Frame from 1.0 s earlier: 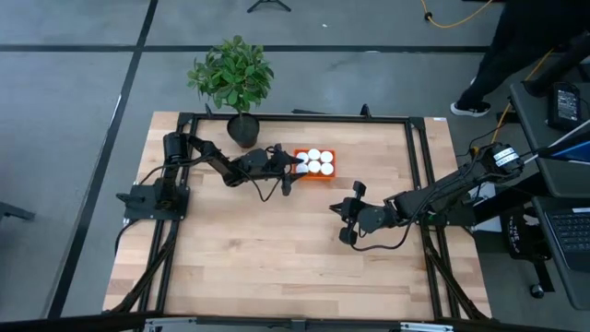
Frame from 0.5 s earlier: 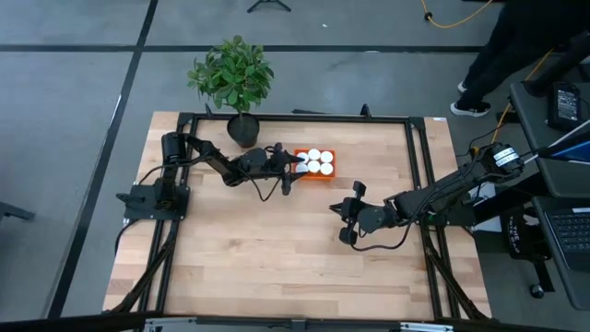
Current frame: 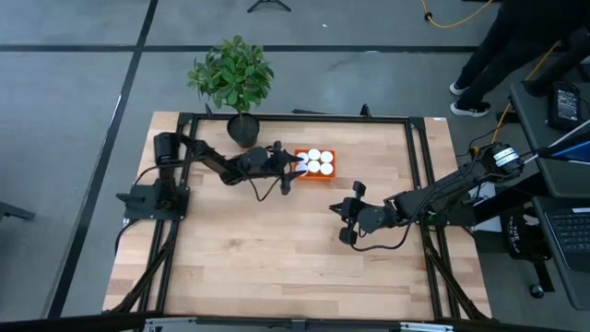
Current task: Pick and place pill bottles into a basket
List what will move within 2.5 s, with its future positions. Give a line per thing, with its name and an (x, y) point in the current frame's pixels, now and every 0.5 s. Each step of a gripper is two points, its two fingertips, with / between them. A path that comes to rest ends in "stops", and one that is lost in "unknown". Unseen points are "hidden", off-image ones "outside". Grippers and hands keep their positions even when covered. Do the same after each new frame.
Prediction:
robot's left gripper: (304, 161)/(307, 172) (293, 169)/(293, 171) (271, 190)/(271, 190) (245, 199)/(245, 199) (233, 191)/(233, 192) unknown
robot's right gripper: (330, 209)/(330, 208) (331, 207)/(332, 207) (344, 208)/(344, 208) (341, 215)/(341, 215) (356, 209)/(356, 209) unknown

